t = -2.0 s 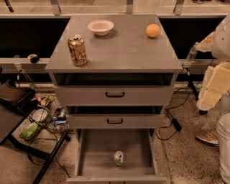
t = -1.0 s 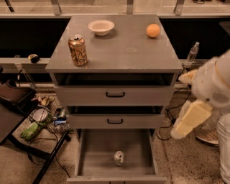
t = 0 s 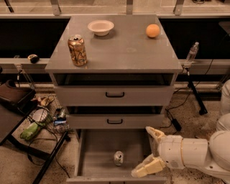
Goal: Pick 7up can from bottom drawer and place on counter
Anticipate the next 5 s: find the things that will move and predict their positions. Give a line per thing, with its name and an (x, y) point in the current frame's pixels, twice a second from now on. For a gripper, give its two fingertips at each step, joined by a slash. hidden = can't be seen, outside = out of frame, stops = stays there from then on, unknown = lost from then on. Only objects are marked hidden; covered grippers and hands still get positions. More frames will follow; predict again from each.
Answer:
robot gripper: (133, 174)/(147, 128) (129, 164)/(148, 127) (128, 160)/(149, 126) (121, 158)/(140, 124) (118, 156)/(133, 124) (118, 160)/(130, 129) (118, 160)/(129, 131) (119, 161)/(128, 132) (123, 164)/(128, 134) (122, 165)/(126, 138) (121, 166)/(123, 142)

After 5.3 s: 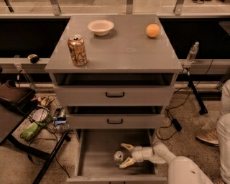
7up can: (119, 158) (117, 157) (112, 158) (124, 149) (133, 141) (143, 127) (149, 97) (147, 67) (142, 50) (138, 44) (138, 44)
robot gripper: (120, 167)/(121, 144) (116, 162)/(118, 148) (111, 162)/(114, 149) (123, 153)/(126, 140) (133, 145)/(136, 131) (142, 131)/(146, 117) (147, 98)/(153, 85) (142, 67)/(149, 56) (136, 49)/(144, 40) (132, 42)/(140, 35) (131, 43)/(140, 36)

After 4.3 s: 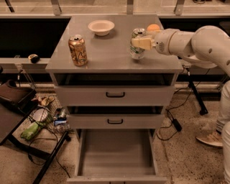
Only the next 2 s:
robot gripper: (132, 42)/(140, 34) (131, 43)/(140, 36) (132, 43)/(143, 34) (133, 43)/(148, 32) (134, 42)/(152, 29)

